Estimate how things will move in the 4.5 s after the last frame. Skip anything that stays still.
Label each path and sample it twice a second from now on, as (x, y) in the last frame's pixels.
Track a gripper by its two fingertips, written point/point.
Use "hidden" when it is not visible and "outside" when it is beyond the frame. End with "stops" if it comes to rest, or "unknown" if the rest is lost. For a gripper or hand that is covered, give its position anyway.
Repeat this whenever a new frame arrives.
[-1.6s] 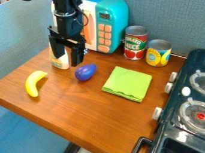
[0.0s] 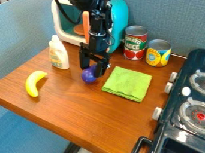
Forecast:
purple toy eggplant: (91, 74) (89, 69) (87, 65) (79, 64) (81, 90) (98, 112) (109, 117) (110, 115) (111, 115) (113, 117)
black robot gripper: (85, 68)/(98, 76) (83, 66)/(96, 74) (81, 64)/(94, 71) (72, 64)/(86, 72) (76, 89)/(88, 99) (93, 110)/(105, 123) (103, 115)/(115, 129) (103, 113)/(117, 127) (104, 104)/(119, 119) (88, 78)/(105, 90)

